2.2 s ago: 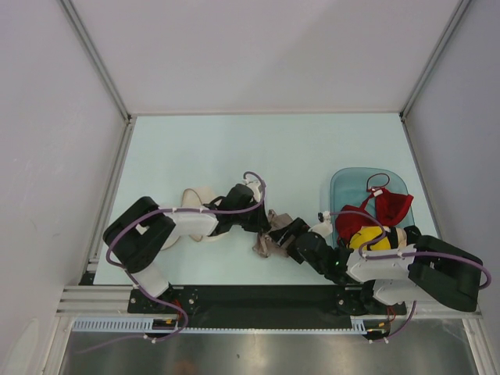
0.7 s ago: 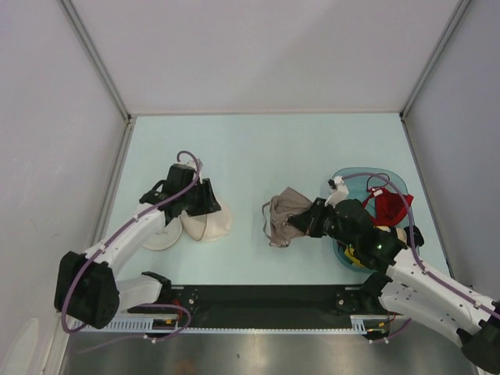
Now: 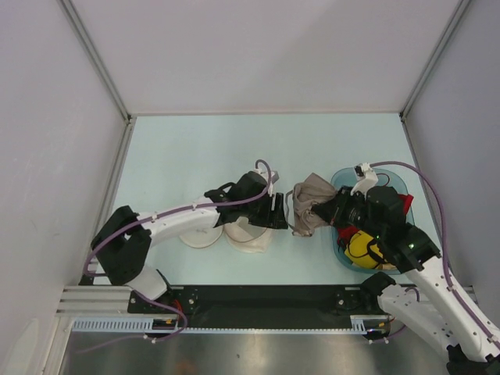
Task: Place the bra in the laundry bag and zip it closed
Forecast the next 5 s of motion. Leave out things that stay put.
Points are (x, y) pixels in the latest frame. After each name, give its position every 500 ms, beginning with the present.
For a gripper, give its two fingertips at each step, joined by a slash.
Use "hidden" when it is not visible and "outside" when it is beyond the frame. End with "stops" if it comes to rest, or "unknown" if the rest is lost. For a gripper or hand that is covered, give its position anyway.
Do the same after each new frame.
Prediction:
taupe bra: (312, 204) (309, 206) (298, 211) (271, 217) (245, 218) (241, 230) stops
robot's left gripper: (271, 223)/(286, 226) (217, 207)/(228, 204) (218, 225)/(225, 222) (224, 221)/(224, 221) (224, 219)/(224, 219) (226, 222)/(226, 222) (231, 224)/(231, 224) (235, 229)/(235, 229) (234, 228)/(234, 228) (226, 221)/(226, 221) (226, 224)/(226, 224)
robot's right gripper: (315, 208)/(315, 208) (315, 210)/(316, 210) (304, 212)/(304, 212) (275, 217)/(275, 217) (251, 215)/(251, 215) (243, 229)/(244, 229) (248, 231)/(248, 231) (245, 225)/(245, 225) (236, 229)/(242, 230) (237, 233)/(257, 235) (269, 225)/(281, 227)

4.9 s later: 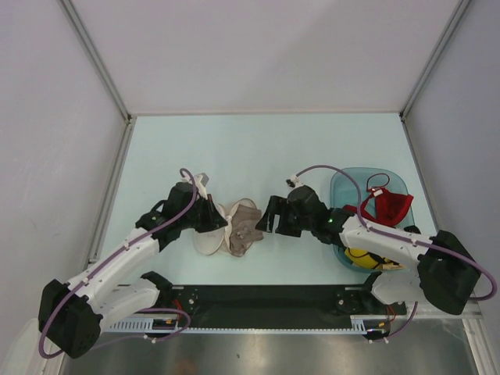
taupe bra: (245, 230) (245, 230) (241, 232) (234, 234) (231, 235) (229, 236) (227, 236) (228, 236) (230, 235) (237, 233) (243, 232)
white mesh laundry bag: (227, 228) (226, 229) (223, 230) (218, 232) (214, 233) (212, 233) (211, 233) (213, 232) (215, 232) (220, 232) (222, 232)
robot's left gripper: (226, 223)/(226, 223) (216, 225)/(226, 224) (236, 218)/(251, 221) (236, 220)/(256, 224) (236, 225)/(248, 227) (237, 225)/(237, 225) (236, 225)/(236, 225) (236, 225)/(236, 225) (241, 229)/(241, 229) (236, 222)/(250, 224) (243, 224)/(246, 225)
robot's right gripper: (257, 228)/(275, 230) (273, 229)/(281, 230) (266, 228)/(272, 229) (251, 224)/(255, 225) (244, 223)/(248, 224) (244, 223)/(250, 225) (243, 230)/(249, 231) (241, 229)/(241, 229) (249, 231)/(249, 231) (258, 227)/(258, 227) (258, 230)/(258, 230)

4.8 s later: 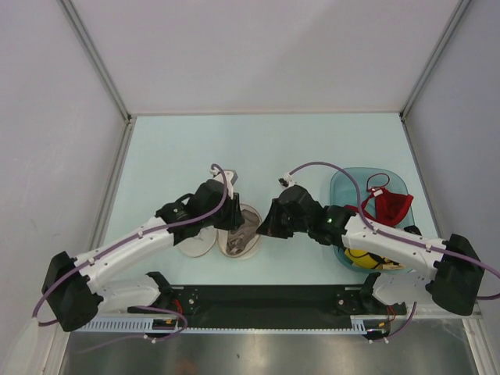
taupe bra: (243, 233) (244, 230) (251, 227) (264, 236) (267, 239) (267, 239) (269, 239) (267, 239) (265, 237) hidden hidden
white mesh laundry bag: (221, 232) (223, 233) (238, 230) (249, 238) (251, 241) (251, 241) (254, 238) (249, 234) (254, 234) (270, 235) (273, 236)
robot's left gripper: (237, 219)/(243, 220) (248, 240)/(248, 240) (236, 220)/(257, 224) (219, 220)/(241, 223) (227, 240)/(240, 240) (202, 240)/(220, 231) (202, 249)/(213, 240) (199, 233)/(199, 233) (213, 206)/(213, 206) (256, 218)/(256, 218) (285, 236)/(288, 238)
robot's right gripper: (258, 231)/(258, 231) (261, 228)/(261, 228) (276, 219)/(276, 219) (275, 221)/(275, 221) (274, 222)/(274, 222) (277, 222)/(277, 222) (278, 221)/(278, 221) (276, 222)/(276, 222) (268, 219)/(268, 219) (283, 220)/(283, 220) (303, 222)/(307, 224)

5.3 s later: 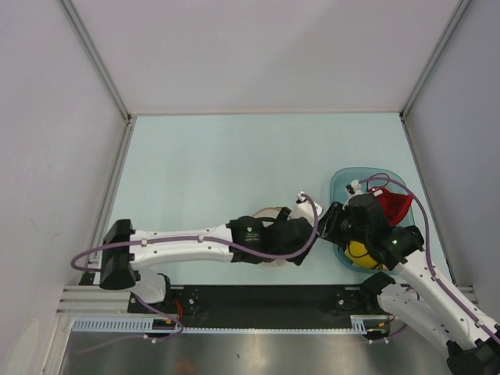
white mesh laundry bag: (271, 237) (270, 237) (270, 237) (273, 232) (270, 230) (270, 230) (273, 227) (276, 224) (271, 224) stops
robot's left gripper: (288, 235)/(305, 247) (254, 184)/(271, 189) (264, 198)/(270, 197) (247, 239)/(253, 237) (221, 231)/(230, 226) (244, 249)/(258, 250) (256, 245)/(260, 245) (263, 238)/(263, 238) stops
robot's right gripper: (309, 231)/(315, 233) (286, 285)/(292, 285) (271, 274)/(273, 274) (294, 231)/(297, 232) (302, 219)/(318, 224) (297, 233)/(315, 236) (278, 269)/(290, 272) (278, 255)/(288, 261) (279, 245)/(285, 251) (279, 238)/(286, 246) (281, 233)/(289, 242)

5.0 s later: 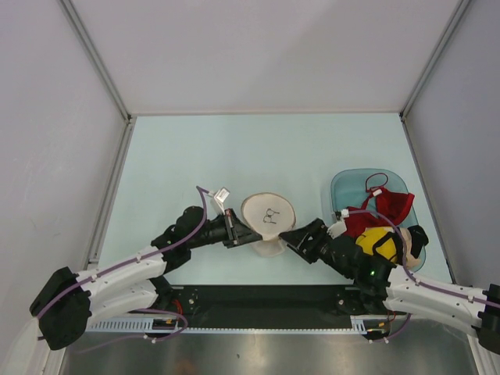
robot's left gripper: (261, 237)/(261, 237) (260, 239)/(260, 239) (259, 240)/(259, 240) (246, 241)/(257, 243) (261, 250)/(277, 252) (264, 244)/(279, 244) (271, 242)/(271, 242) (270, 243)/(272, 244) (266, 245)/(272, 246) (268, 246)/(268, 246) (258, 233)/(258, 233)
robot's right gripper: (281, 234)/(288, 243) (282, 232)/(290, 242) (281, 231)/(285, 236) (274, 226)/(274, 226) (278, 229)/(278, 229) (279, 228)/(279, 229) (280, 229)/(280, 230) (279, 228)/(279, 229) (280, 228)/(280, 229) (279, 228)/(280, 229) (280, 217)/(280, 217)

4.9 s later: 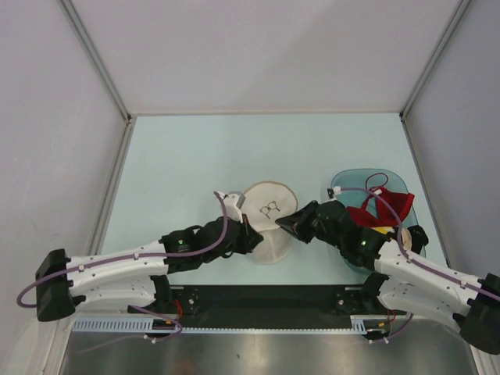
white mesh laundry bag: (270, 221) (266, 230) (265, 231) (263, 230) (263, 230) (263, 230) (267, 225) (270, 226) (272, 228) (275, 228) (273, 224)
robot's left gripper: (260, 237)/(260, 237) (258, 241)/(258, 241) (263, 246)/(263, 246) (257, 247)/(263, 250) (250, 246)/(259, 250) (259, 249)/(260, 250) (238, 237)/(238, 237) (259, 240)/(259, 240) (277, 252)/(277, 252) (284, 259)/(284, 259) (256, 246)/(256, 246)
robot's right gripper: (279, 220)/(279, 221) (277, 214)/(282, 220) (273, 236)/(282, 245) (268, 232)/(269, 234) (269, 232)/(269, 233) (268, 233)/(269, 233) (276, 226)/(277, 226) (267, 205)/(280, 214) (277, 238)/(290, 247) (283, 235)/(288, 240) (297, 224)/(297, 224)

